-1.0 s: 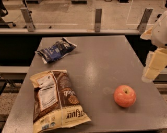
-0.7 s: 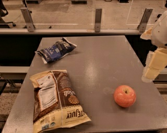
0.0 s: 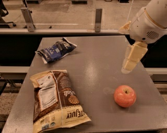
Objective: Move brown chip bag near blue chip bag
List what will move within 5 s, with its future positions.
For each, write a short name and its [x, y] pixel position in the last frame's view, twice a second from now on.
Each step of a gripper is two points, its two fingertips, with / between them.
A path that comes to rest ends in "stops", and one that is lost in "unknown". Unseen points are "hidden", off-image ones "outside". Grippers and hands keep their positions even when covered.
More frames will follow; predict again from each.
brown chip bag: [57, 101] [57, 101] [57, 101] [57, 101] [57, 101] [57, 101] [57, 101] [57, 101] [57, 100] [61, 89] [66, 73]
robot gripper: [118, 31]/[125, 72] [98, 35]/[112, 75] [77, 39]/[99, 78] [59, 45]/[89, 81] [43, 56]/[84, 85] [36, 67]/[81, 91] [28, 79]/[79, 96] [32, 85]/[77, 97] [42, 88]/[72, 95] [50, 79]/[73, 85] [58, 63]/[76, 69]

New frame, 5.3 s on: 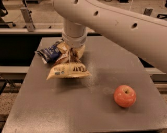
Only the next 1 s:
brown chip bag: [70, 62] [70, 56] [70, 54]
robot gripper: [64, 53]/[78, 59] [69, 47]/[80, 53] [71, 45]/[81, 52]

